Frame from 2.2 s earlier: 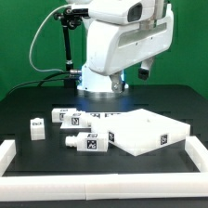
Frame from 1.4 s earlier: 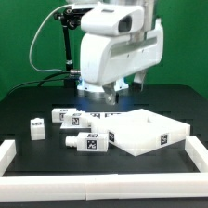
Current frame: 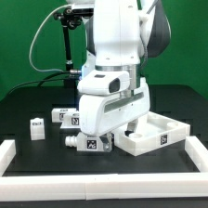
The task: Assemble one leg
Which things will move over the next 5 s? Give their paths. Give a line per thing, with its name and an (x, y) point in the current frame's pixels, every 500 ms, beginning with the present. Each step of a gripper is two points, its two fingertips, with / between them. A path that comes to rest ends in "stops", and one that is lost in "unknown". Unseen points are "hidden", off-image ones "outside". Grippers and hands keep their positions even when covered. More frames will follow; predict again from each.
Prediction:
white square tabletop: (140, 130) (136, 130) (132, 129) (137, 131) (143, 138) (148, 144) (152, 149) (154, 152) (155, 154) (156, 157) (156, 157)
white table leg with tags: (88, 142) (87, 143) (84, 143) (79, 144) (75, 144) (72, 144) stops
gripper: (112, 150)/(128, 141) (118, 147)/(123, 144) (110, 141)/(112, 140) (107, 143)/(109, 143) (97, 146)/(100, 145) (103, 158)/(106, 157) (104, 158)/(107, 157) (109, 170)/(112, 169) (104, 170)/(116, 168) (75, 143)/(111, 138) (69, 143)/(106, 136)

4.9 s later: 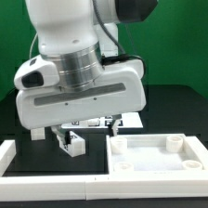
white table leg with tags: (38, 129) (38, 129) (38, 129) (38, 129) (38, 129) (37, 129) (37, 129) (43, 122) (70, 97) (88, 98) (134, 99)
gripper: (73, 142)/(110, 136) (41, 118)/(75, 111) (42, 127)/(74, 118) (22, 118)/(53, 109) (19, 120)/(49, 114) (20, 122)/(49, 115) (23, 132)/(46, 126) (30, 127)/(43, 124) (69, 92)/(83, 89) (78, 98)/(92, 96) (125, 93)/(142, 92)

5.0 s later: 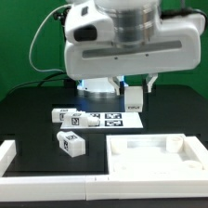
white table leg with tags: (134, 99) (149, 108) (182, 119) (186, 120) (188, 124) (192, 132) (195, 141) (192, 145) (191, 145) stops
gripper: (125, 93)/(142, 92) (121, 95)/(138, 94) (179, 101)/(198, 100) (173, 106)/(191, 105) (176, 104)/(194, 103) (186, 116)/(203, 115) (187, 125)/(204, 125) (183, 130)/(200, 129) (171, 128)/(204, 128) (165, 127)/(206, 129) (174, 132)/outside

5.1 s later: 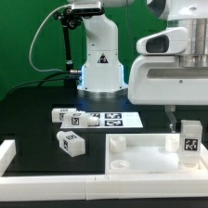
white table leg with tags: (190, 145) (192, 145) (192, 146) (193, 146) (193, 146) stops
gripper: (178, 132)/outside (185, 131)/(203, 133) (184, 131)/(196, 135) (181, 131)/(203, 138) (176, 132)/outside (176, 136)/outside (187, 135)/(206, 137) (190, 134)/(204, 139) (192, 134)/(198, 140) (180, 135)/outside (175, 137)/outside

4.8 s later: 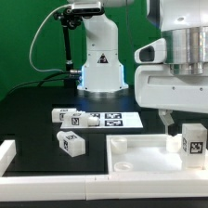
gripper: (177, 136)/outside (178, 140)/outside (187, 139)/(205, 142) (189, 138)/(200, 144) (191, 139)/(197, 145) (191, 138)/outside (180, 138)/outside (184, 140)/outside (188, 140)/(206, 142) (187, 138)/(198, 144) (188, 137)/(206, 146)

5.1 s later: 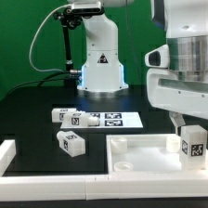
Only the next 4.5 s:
white square tabletop: (156, 157) (156, 157) (156, 157) (156, 157) (150, 156) (153, 156) (155, 157) (155, 157) stops
white table leg with tags: (193, 149) (193, 149) (193, 149) (193, 149) (185, 150) (188, 150) (190, 150) (192, 150) stops
gripper: (189, 138)/outside (179, 138)/outside (178, 141)/outside (185, 142)/(204, 143) (177, 146)/(196, 148) (177, 146)/(196, 148) (179, 144)/(196, 147) (182, 141)/(192, 147) (184, 139)/(187, 146) (188, 138)/(183, 145)

